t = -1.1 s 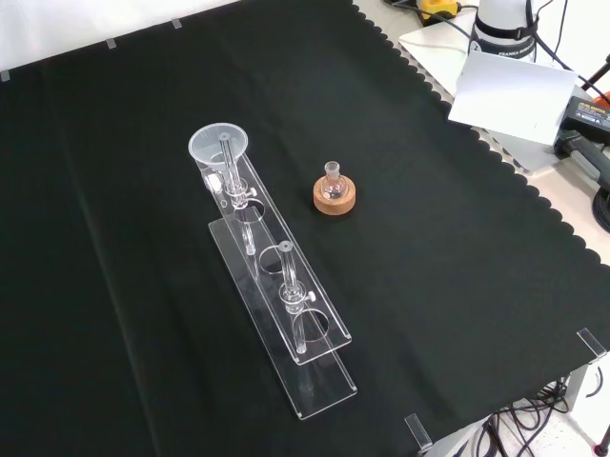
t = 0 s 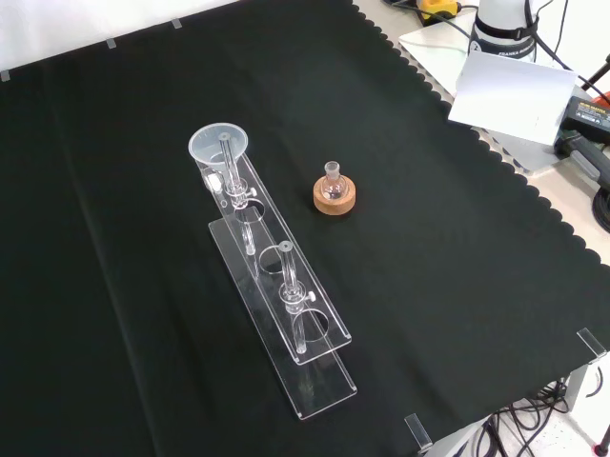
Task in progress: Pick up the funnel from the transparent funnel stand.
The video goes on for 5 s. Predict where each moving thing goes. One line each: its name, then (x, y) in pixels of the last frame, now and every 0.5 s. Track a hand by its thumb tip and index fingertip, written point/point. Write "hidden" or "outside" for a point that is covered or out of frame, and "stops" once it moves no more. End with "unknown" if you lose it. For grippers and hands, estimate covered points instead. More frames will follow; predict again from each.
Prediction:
five-fingered robot hand: outside outside outside outside (258, 66)/(172, 52) (268, 99)/(173, 91) (275, 127)/(178, 131) (275, 137)/(178, 145) (273, 144)/(176, 155) (267, 150)/(173, 163) (265, 151)/(177, 162)

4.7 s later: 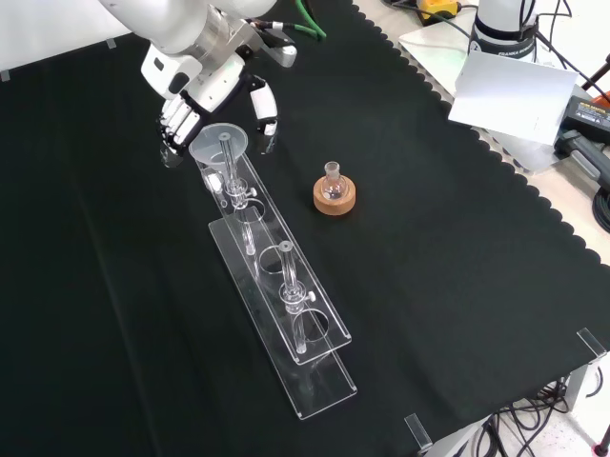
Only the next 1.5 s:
translucent plastic funnel: (219, 149) (223, 146) (226, 143) (230, 140)
five-fingered robot hand: (265, 152)/(173, 166) (264, 151)/(180, 160) (264, 149)/(186, 154) (263, 148)/(193, 149)

